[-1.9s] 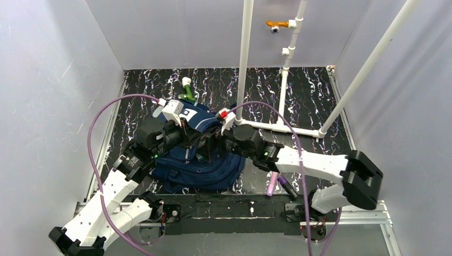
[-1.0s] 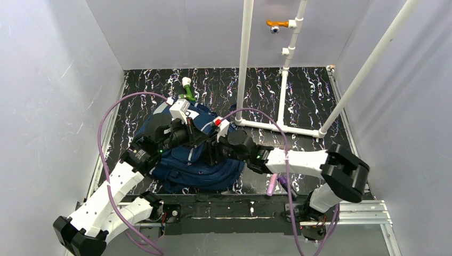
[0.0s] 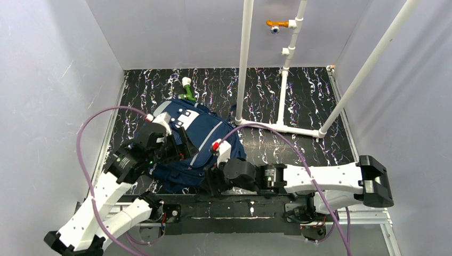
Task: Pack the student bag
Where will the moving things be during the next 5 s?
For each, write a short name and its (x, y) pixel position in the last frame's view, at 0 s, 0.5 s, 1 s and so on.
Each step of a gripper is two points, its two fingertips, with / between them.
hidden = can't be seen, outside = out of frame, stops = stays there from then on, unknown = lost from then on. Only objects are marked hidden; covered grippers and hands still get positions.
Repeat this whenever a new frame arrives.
left gripper: (189, 158)/(197, 151) (174, 163)/(183, 156) (177, 166)/(184, 160) (180, 162)/(185, 157) (180, 160)/(184, 156) (179, 161)/(183, 157) (178, 162)/(182, 158) (181, 162)/(185, 158) (183, 162)/(188, 158) (181, 164)/(185, 159) (179, 166)/(183, 162)
right gripper: (200, 186)/(211, 196) (192, 175)/(196, 184) (186, 175)/(190, 181) (181, 172)/(186, 177) (178, 171)/(183, 175) (177, 171)/(182, 175) (177, 170)/(182, 175) (185, 168)/(190, 172) (191, 166)/(196, 169) (189, 171)/(195, 174) (203, 162)/(209, 167)

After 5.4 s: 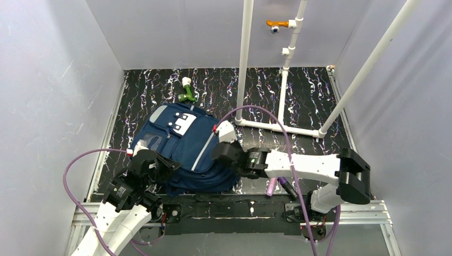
navy blue backpack: (189, 149) (189, 149) (189, 150) (189, 150) (184, 152) (177, 154) (183, 153) (191, 152) stops
left gripper: (177, 168)/(182, 165) (195, 165)/(199, 160) (216, 161)/(220, 155) (219, 159)/(223, 154) (204, 164)/(209, 158) (198, 168)/(203, 162) (212, 159)/(218, 152) (209, 157)/(215, 144) (186, 147)/(191, 138) (181, 141)/(186, 136) (179, 140)/(185, 135)
right gripper: (214, 155)/(220, 161) (226, 146)/(231, 151) (231, 144)/(236, 149) (233, 142)/(237, 146) (222, 135)/(225, 139) (213, 128)/(216, 131) (230, 113)/(236, 124) (222, 125)/(230, 139) (204, 129)/(212, 144) (198, 133)/(206, 148) (196, 135)/(205, 150)

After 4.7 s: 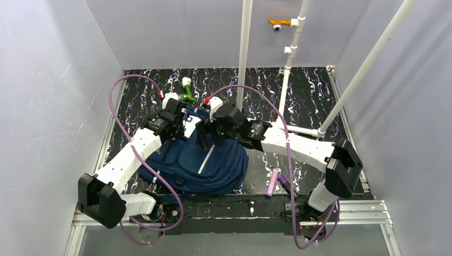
left gripper: (182, 140)/(188, 136) (178, 139)/(184, 134) (174, 141)/(180, 135) (170, 144)/(176, 139) (167, 149)/(174, 144) (164, 152)/(173, 147) (162, 152)/(170, 146) (160, 152)/(168, 145) (154, 154)/(161, 146) (150, 152)/(157, 144) (155, 145)/(162, 136)
right gripper: (197, 134)/(206, 150) (196, 135)/(205, 151) (194, 136)/(203, 151) (181, 128)/(190, 137) (181, 132)/(190, 140) (180, 135)/(190, 143) (179, 138)/(189, 145) (179, 140)/(188, 147) (178, 142)/(188, 149) (186, 143)/(197, 151) (201, 143)/(210, 155)

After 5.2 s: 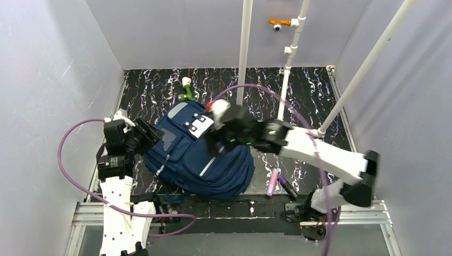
pink highlighter: (272, 182) (272, 182) (272, 182) (267, 176) (239, 146) (219, 137) (211, 134) (210, 123) (210, 122) (209, 123) (201, 137)
left gripper: (157, 142)/(165, 133) (175, 142)/(185, 134) (185, 140)/(194, 133) (190, 135)/(199, 130) (204, 131)/(212, 121) (207, 129)/(214, 121) (204, 125)/(209, 120) (200, 116)/(204, 113) (199, 115)/(203, 111) (183, 124)/(189, 119) (172, 141)/(178, 138)
right gripper: (208, 143)/(215, 157) (264, 167)/(277, 171) (265, 181)/(282, 184) (259, 183)/(273, 181) (235, 150)/(243, 148) (216, 139)/(223, 137) (211, 139)/(216, 136) (216, 135)/(218, 132) (215, 129)/(217, 126) (213, 131)/(215, 128) (204, 144)/(207, 140)

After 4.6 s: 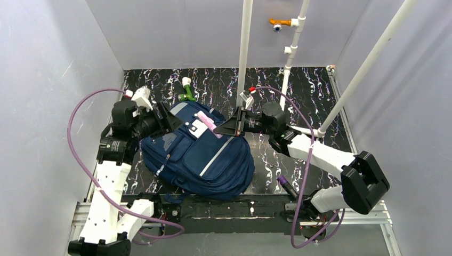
pink highlighter: (209, 124) (197, 142) (196, 143) (194, 146) (191, 147) (184, 149) (171, 144) (170, 144) hidden hidden (165, 145)
left gripper: (177, 128)/(184, 122) (170, 146)/(175, 144) (172, 148)/(178, 146) (171, 148)/(177, 146) (168, 147)/(174, 145) (168, 147)/(173, 146) (167, 148)/(173, 147) (167, 149)/(173, 148) (169, 150)/(176, 147) (174, 148)/(182, 143) (193, 147)/(205, 140)
right gripper: (213, 132)/(215, 129) (201, 149)/(204, 145) (200, 150)/(202, 147) (197, 153)/(200, 149) (194, 154)/(197, 150) (185, 154)/(188, 151) (177, 145)/(180, 142) (179, 151)/(181, 147) (189, 149)/(194, 149) (218, 155)/(226, 156) (270, 180)/(283, 178)

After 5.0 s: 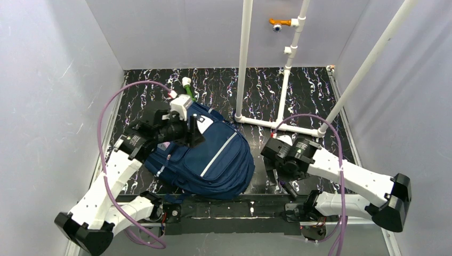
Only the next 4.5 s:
black marker with purple cap: (287, 187) (287, 187) (287, 187) (276, 177) (257, 153) (235, 127) (234, 137) (233, 147) (231, 154) (227, 155)
left gripper: (193, 147)/(205, 140) (202, 149)/(214, 144) (202, 147)/(215, 141) (203, 148)/(216, 141) (214, 147)/(226, 140) (228, 146)/(238, 141) (226, 155)/(234, 151) (224, 163)/(230, 161) (222, 169)/(227, 168) (203, 161)/(210, 155)
right gripper: (270, 180)/(283, 178) (275, 184)/(289, 180) (276, 180)/(287, 178) (270, 169)/(280, 169) (254, 144)/(262, 147) (236, 118)/(241, 124) (235, 134)/(239, 134) (234, 150)/(238, 144) (234, 158)/(237, 151) (232, 158)/(234, 151)

